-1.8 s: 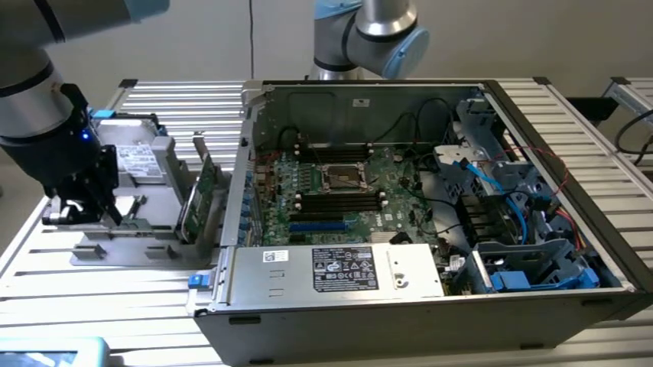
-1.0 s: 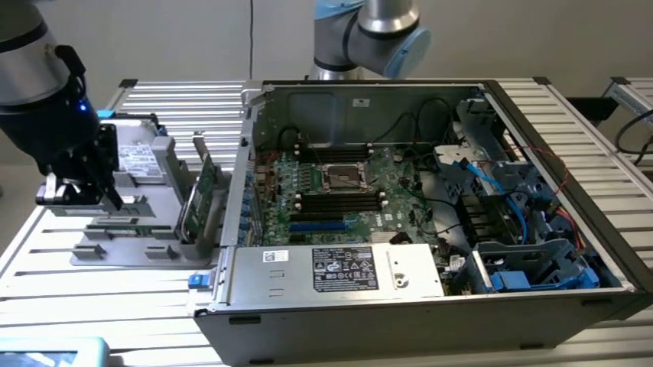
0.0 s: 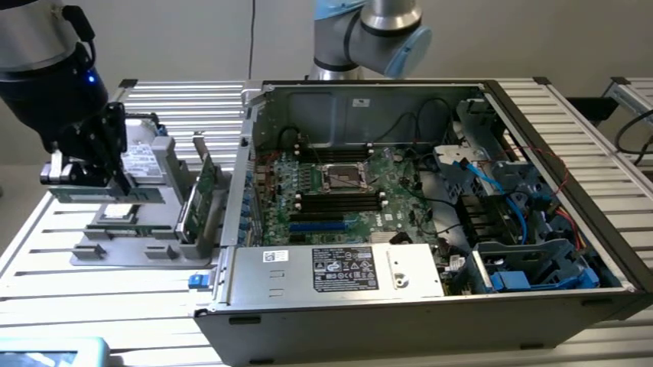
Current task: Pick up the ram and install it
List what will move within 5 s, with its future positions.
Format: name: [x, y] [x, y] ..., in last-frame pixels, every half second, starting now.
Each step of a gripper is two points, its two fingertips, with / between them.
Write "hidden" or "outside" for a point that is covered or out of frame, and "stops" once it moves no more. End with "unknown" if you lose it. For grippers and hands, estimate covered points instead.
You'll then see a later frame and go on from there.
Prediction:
green RAM stick: [105, 193] [111, 187] [118, 181] [129, 172] [144, 166] [163, 161] [182, 157] [201, 154] [221, 153] [242, 153] [262, 152]
gripper: [122, 192]/[121, 193] [128, 185]/[127, 187] [137, 178]/[137, 179] [148, 168]/[147, 170] [163, 160]/[163, 161] [181, 153]/[181, 154] [201, 151]/[201, 153] [222, 151]/[222, 152] [243, 150]/[242, 151] [263, 149]/[263, 151] [283, 149]/[283, 150]

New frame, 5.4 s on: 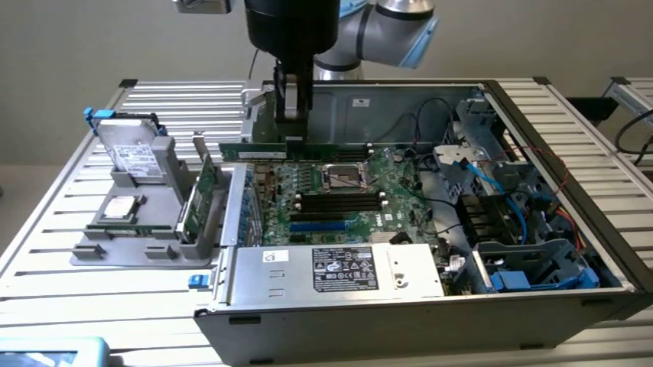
green RAM stick: [279, 152] [293, 148] [308, 144] [322, 140] [332, 134] [341, 128] [343, 124] [344, 120] [345, 118] stops
gripper: [300, 149]/[299, 150] [319, 147]/[319, 148] [334, 143]/[334, 144] [340, 135]/[340, 136] [350, 130]/[350, 131] [357, 124]/[357, 125] [357, 119]/[358, 120] [358, 116]/[358, 117] stops

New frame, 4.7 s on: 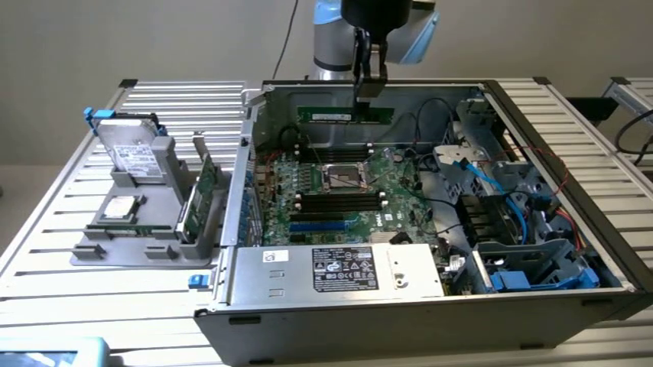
green RAM stick: [346, 115] [346, 115] [346, 115] [346, 116] [345, 119] [345, 123] [345, 126] [345, 129] [345, 133] [345, 136] [344, 141]
gripper: [359, 111]/[360, 112] [359, 111]/[360, 112] [359, 111]/[360, 112] [359, 112]/[359, 113] [359, 115]/[359, 116] [359, 120]/[359, 121] [359, 122]/[359, 123] [358, 124]/[359, 125] [358, 129]/[358, 130] [358, 134]/[358, 135] [357, 138]/[357, 139]

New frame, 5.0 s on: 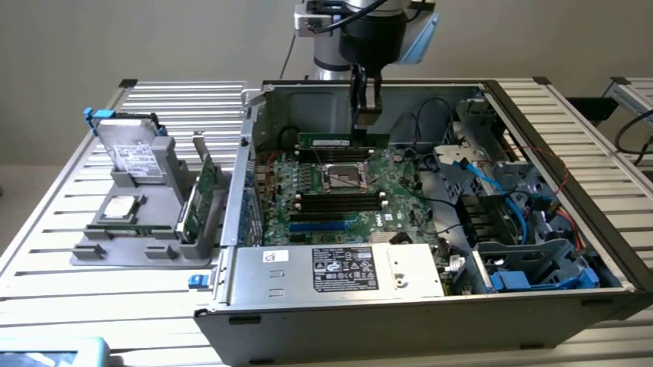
green RAM stick: [344, 141] [344, 143] [344, 145] [344, 149] [344, 154] [343, 158] [343, 162] [344, 167] [344, 170] stops
gripper: [357, 138]/[357, 139] [357, 141]/[357, 141] [357, 142]/[357, 143] [356, 147]/[356, 148] [356, 152]/[356, 153] [355, 156]/[356, 157] [355, 160]/[355, 161] [356, 165]/[356, 166] [356, 168]/[357, 169] stops

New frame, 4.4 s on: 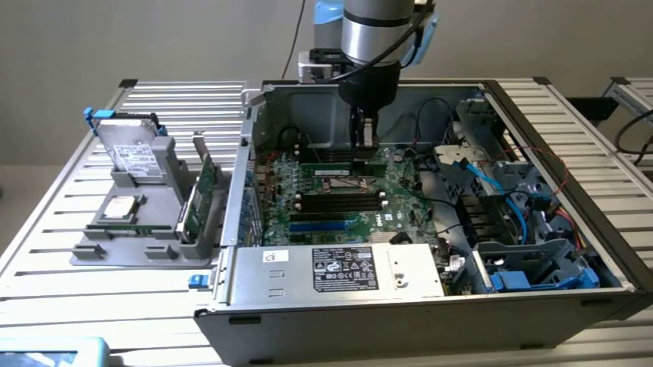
green RAM stick: [344, 171] [344, 174] [344, 177] [345, 180] [345, 183] [345, 186] stops
gripper: [356, 168]/[357, 169] [356, 172]/[356, 173] [357, 174]/[357, 175] [357, 177]/[357, 178] [357, 180]/[357, 181] [357, 184]/[357, 185] stops

